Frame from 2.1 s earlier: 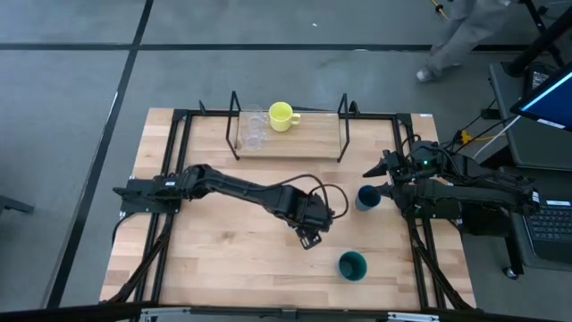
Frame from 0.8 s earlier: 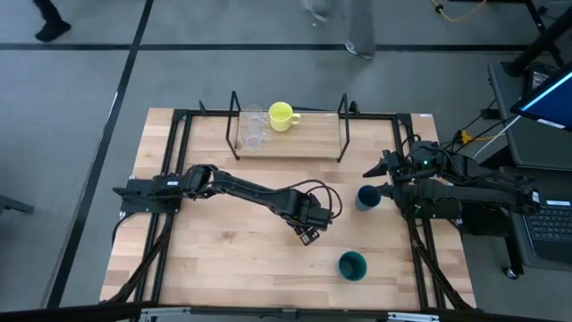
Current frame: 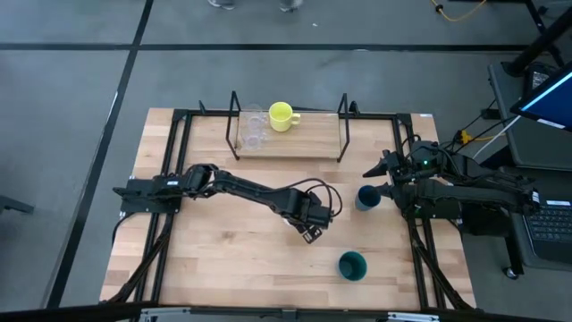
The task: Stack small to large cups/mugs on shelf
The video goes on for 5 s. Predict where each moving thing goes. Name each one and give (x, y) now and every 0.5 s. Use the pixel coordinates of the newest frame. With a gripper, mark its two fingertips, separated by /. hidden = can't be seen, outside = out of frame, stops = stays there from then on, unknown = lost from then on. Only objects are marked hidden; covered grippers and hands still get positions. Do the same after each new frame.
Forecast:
white mug: (294, 216) (294, 216) (294, 216) (294, 216) (293, 211) hidden hidden (286, 139) (285, 140) (288, 154) (290, 172)
robot's left gripper: (299, 216)/(304, 222) (301, 213)/(306, 219) (301, 216)/(306, 223) (301, 216)/(306, 222) (300, 215)/(301, 216) (297, 175)/(297, 176) (289, 148)/(289, 148) (288, 146)/(288, 146) (287, 147)/(287, 148) (289, 155)/(289, 155) (291, 179)/(291, 179)

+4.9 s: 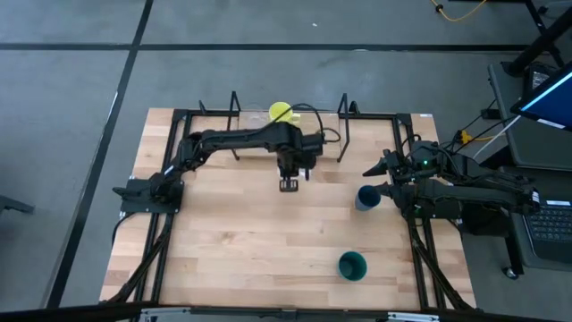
white mug: (290, 168) (290, 177) (290, 176) (289, 167) (288, 164) (288, 145) (289, 140) stops
robot's left gripper: (291, 174)/(291, 174) (290, 189)/(290, 189) (290, 182)/(290, 182) (290, 175)/(290, 175) (289, 169)/(289, 169) (289, 151)/(289, 151) (290, 147)/(290, 148) (290, 142)/(291, 146) (291, 138)/(293, 145) (304, 157)/(307, 165) (306, 199)/(307, 208)

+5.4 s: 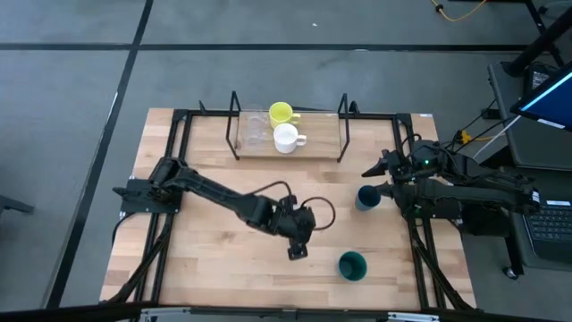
dark blue cup: (367, 198) (367, 198) (367, 198) (367, 198) (367, 198) (367, 198) (367, 198) (367, 198) (364, 195) (353, 177) (339, 158)
robot's left gripper: (306, 223)/(308, 232) (296, 221)/(298, 230) (276, 193)/(279, 202) (256, 179)/(258, 188) (265, 182)/(267, 188) (267, 187)/(270, 193) stops
robot's right gripper: (365, 190)/(362, 177) (368, 184)/(366, 169) (371, 187)/(371, 171) (371, 193)/(372, 176) (372, 200)/(369, 183) (373, 193)/(371, 176) (368, 193)/(367, 177) (365, 193)/(364, 179) (362, 185)/(362, 184) (356, 173)/(356, 173) (349, 150)/(349, 149)

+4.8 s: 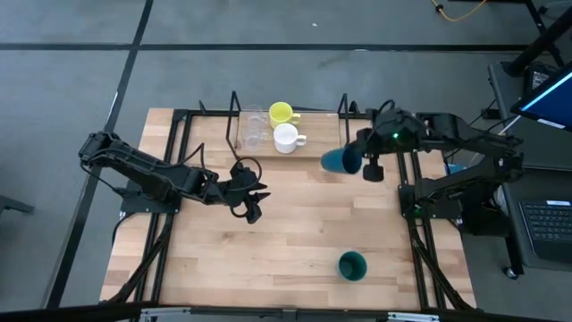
dark blue cup: (341, 160) (335, 155) (328, 147) (324, 140) (324, 138) stops
robot's right gripper: (347, 149)/(347, 149) (341, 149)/(341, 149) (329, 139)/(329, 139) (322, 127)/(322, 127) (323, 127)/(323, 127) (323, 130)/(323, 126) (325, 126)/(325, 114) (330, 120)/(335, 107) (345, 154)/(348, 141) (369, 212)/(369, 197) (366, 245)/(366, 229)

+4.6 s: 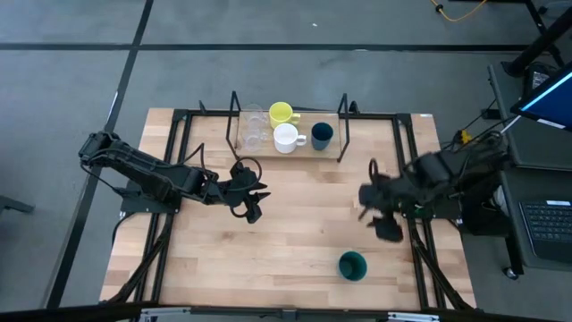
teal green cup: (351, 266) (351, 266) (351, 266) (351, 266) hidden (350, 258) (344, 234) (333, 192) (320, 133) (320, 101) (323, 77)
robot's right gripper: (369, 224)/(368, 208) (364, 250)/(364, 234) (355, 256)/(354, 240) (351, 259)/(350, 243) (348, 254)/(347, 245) (347, 249)/(347, 249) (344, 221)/(344, 221) (338, 183)/(338, 183) (327, 120)/(327, 120) (325, 88)/(325, 88) (327, 67)/(327, 67)

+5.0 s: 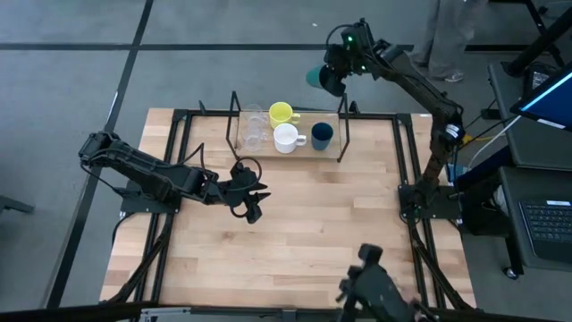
teal green cup: (323, 77) (319, 88) (319, 98) (318, 104) (317, 107) stops
robot's right gripper: (327, 67)/(327, 67) (322, 77)/(322, 77) (320, 88)/(320, 88) (320, 96)/(320, 96) (317, 94)/(317, 94) (317, 99)/(317, 99) (319, 102)/(319, 102) (319, 104)/(319, 103) (319, 105)/(320, 101) (319, 108)/(320, 100) (322, 111)/(323, 102)

